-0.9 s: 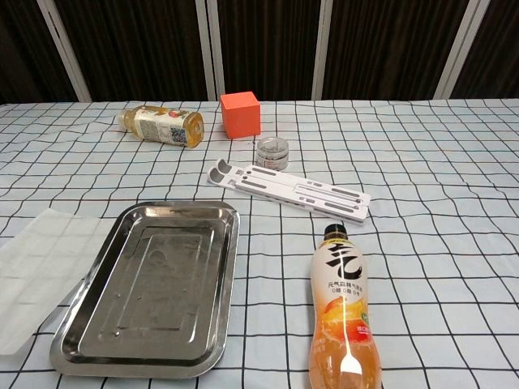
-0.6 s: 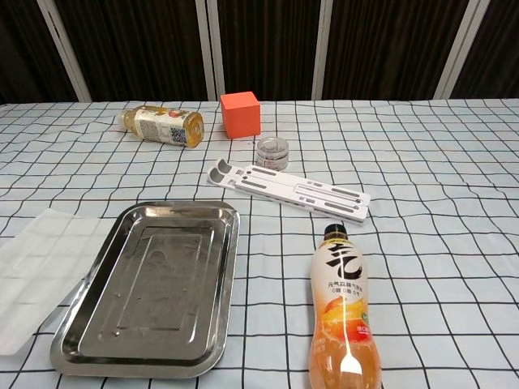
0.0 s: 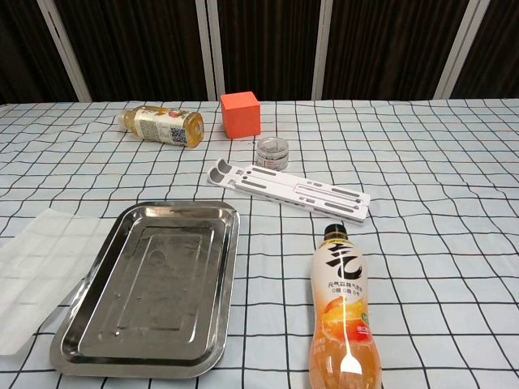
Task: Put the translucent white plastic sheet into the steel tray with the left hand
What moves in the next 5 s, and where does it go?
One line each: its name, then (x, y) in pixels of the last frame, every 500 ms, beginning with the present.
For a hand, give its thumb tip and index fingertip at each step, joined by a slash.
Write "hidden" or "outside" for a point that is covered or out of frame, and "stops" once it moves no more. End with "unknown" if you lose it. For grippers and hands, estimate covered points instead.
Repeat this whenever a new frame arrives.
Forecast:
translucent white plastic sheet: (36, 273) (36, 273) (36, 273) (38, 273) (42, 271) (42, 270) (42, 270) (42, 270) (44, 268) (51, 257) (69, 204)
left five-fingered robot hand: outside outside (0, 296)/(0, 251) (0, 303)/(5, 267) (0, 300)/(27, 259) (0, 308)/(31, 271) (0, 308)/(11, 271) (0, 302)/(18, 273) (0, 294)/(29, 277) (0, 284)/(8, 275) (26, 201)/(28, 197)

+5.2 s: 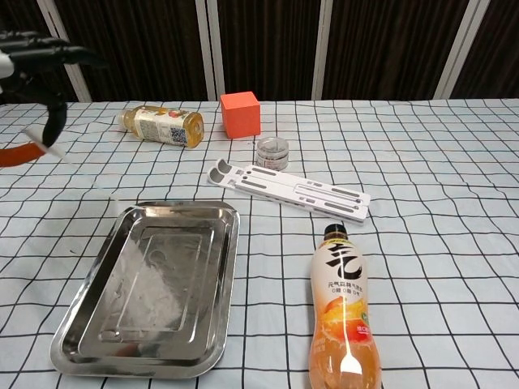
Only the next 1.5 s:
translucent white plastic sheet: (79, 172) (180, 247) (163, 277) (164, 287)
left five-fingered robot hand: (44, 148)/(47, 145) (120, 251)/(131, 244) (100, 292)/(118, 280) (65, 317)/(152, 240)

